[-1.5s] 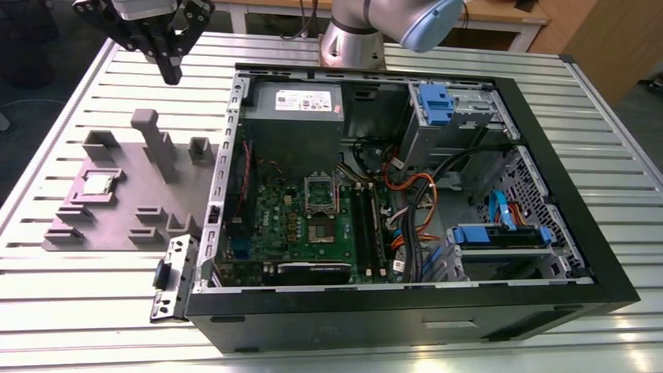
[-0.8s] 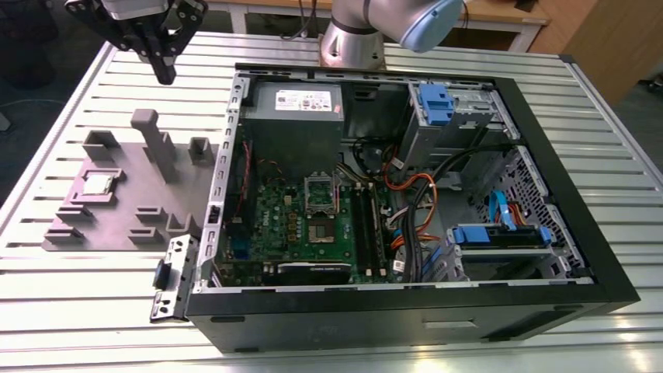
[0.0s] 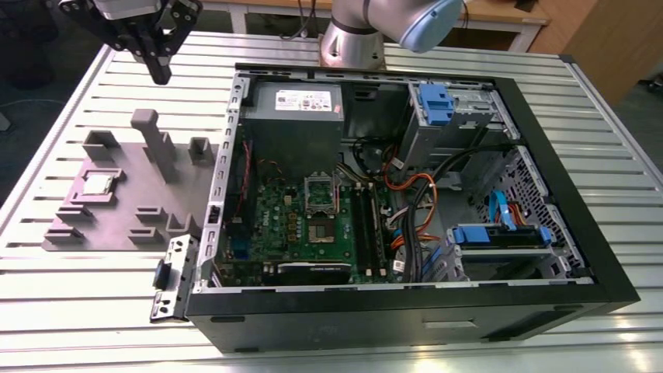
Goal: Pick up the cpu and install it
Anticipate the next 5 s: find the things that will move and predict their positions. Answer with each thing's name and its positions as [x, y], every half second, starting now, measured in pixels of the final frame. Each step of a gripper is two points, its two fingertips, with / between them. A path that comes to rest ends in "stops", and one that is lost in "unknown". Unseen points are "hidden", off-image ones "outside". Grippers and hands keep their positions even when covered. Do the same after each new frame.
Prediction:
gripper: [167, 86]/[166, 86] [164, 86]/[164, 86] [162, 86]/[161, 86] [159, 86]/[158, 86] [154, 86]/[154, 86] [147, 88]/[146, 88] [135, 89]/[134, 89] [121, 89]/[121, 89] [116, 90]/[115, 90] stops

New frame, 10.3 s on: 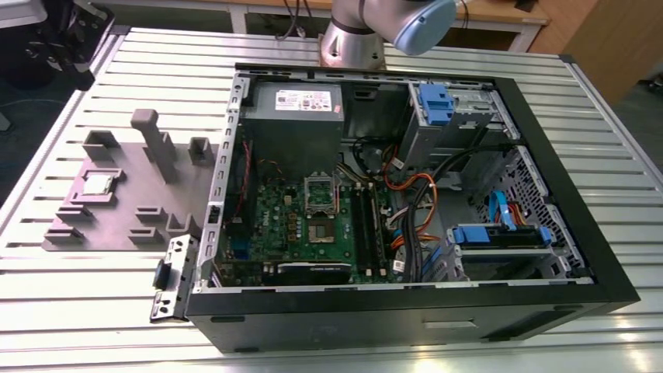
gripper: [91, 94]/[90, 94] [81, 98]/[81, 98] [74, 103]/[73, 103] [73, 104]/[72, 104] [72, 104]/[72, 104] [71, 104]/[71, 104] [69, 109]/[68, 109] [64, 114]/[63, 114] [60, 120]/[59, 120] [62, 125]/[61, 125] [66, 130]/[65, 130]

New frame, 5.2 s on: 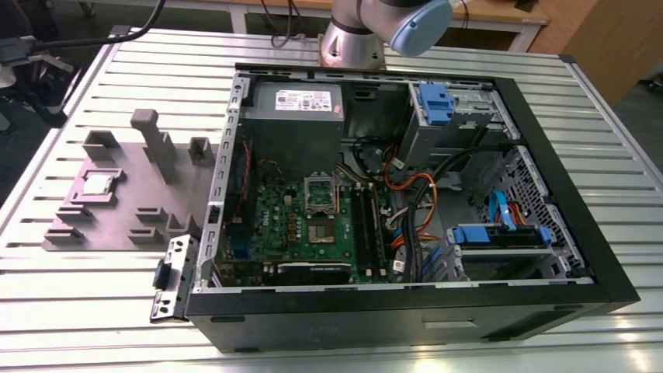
gripper: [67, 132]/[67, 132] [72, 137]/[67, 137] [80, 137]/[60, 136] [88, 140]/[55, 138] [91, 144]/[57, 144] [93, 148]/[60, 148] [95, 152]/[62, 152] [101, 156]/[59, 156] [104, 160]/[63, 161] [106, 165]/[66, 165] [109, 169]/[69, 169]

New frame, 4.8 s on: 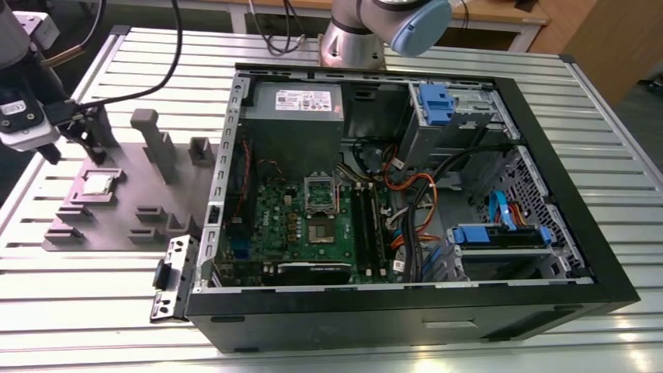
gripper: [108, 167]/[67, 168] [110, 171]/[71, 171] [113, 175]/[74, 175] [116, 179]/[78, 178] [118, 182]/[81, 182] [120, 185]/[84, 185] [122, 187]/[85, 187] [123, 188]/[86, 188] stops

